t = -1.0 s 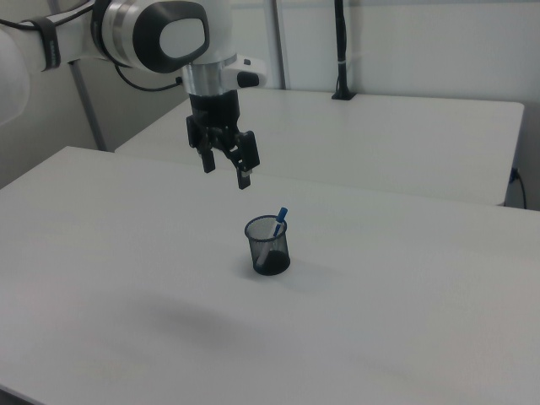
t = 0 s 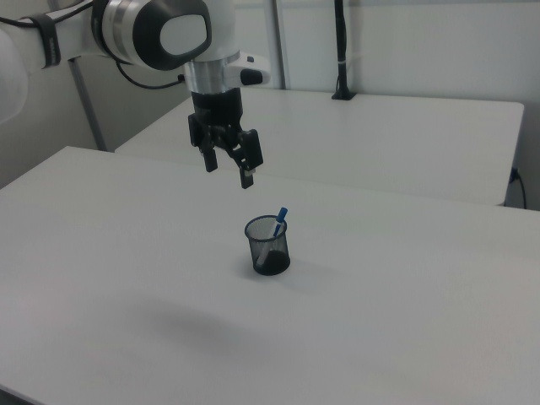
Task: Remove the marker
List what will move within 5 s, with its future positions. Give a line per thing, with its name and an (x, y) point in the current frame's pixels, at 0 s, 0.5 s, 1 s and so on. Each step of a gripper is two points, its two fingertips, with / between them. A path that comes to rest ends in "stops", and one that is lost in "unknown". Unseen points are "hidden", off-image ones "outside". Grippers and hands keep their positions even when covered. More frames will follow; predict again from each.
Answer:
blue and white marker: (272, 238) (272, 238) (272, 238) (272, 238) (272, 238) (272, 238) (272, 238) (272, 238) (272, 237) (276, 228) (277, 221)
gripper: (248, 186)/(215, 171) (248, 186)/(215, 171) (247, 187)/(215, 172) (259, 198)/(227, 182) (279, 218)/(249, 202) (295, 211)/(267, 196) (298, 220)/(275, 206) (293, 219)/(275, 207) (293, 220)/(277, 210) (286, 219)/(281, 216) (297, 194)/(292, 191)

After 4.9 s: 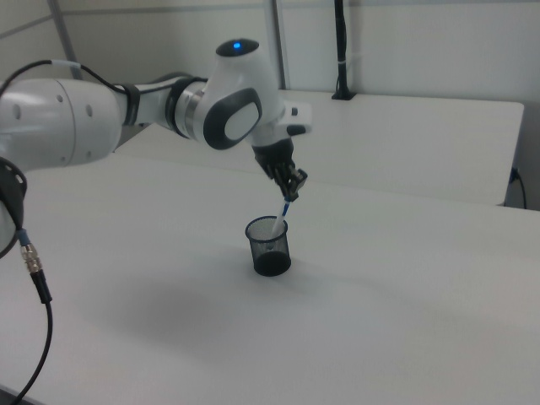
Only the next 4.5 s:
blue and white marker: (278, 221) (264, 219) (249, 216) (208, 232) (166, 249) (160, 257) (164, 262) (171, 267) (178, 270) (184, 272)
gripper: (295, 199)/(290, 196) (305, 176)/(300, 172) (270, 192)/(264, 188) (203, 208)/(197, 206) (174, 229)/(168, 228) (175, 239)/(169, 238) (179, 242)/(174, 241) (184, 242)/(175, 240) (200, 230)/(170, 223) (203, 192)/(176, 183)

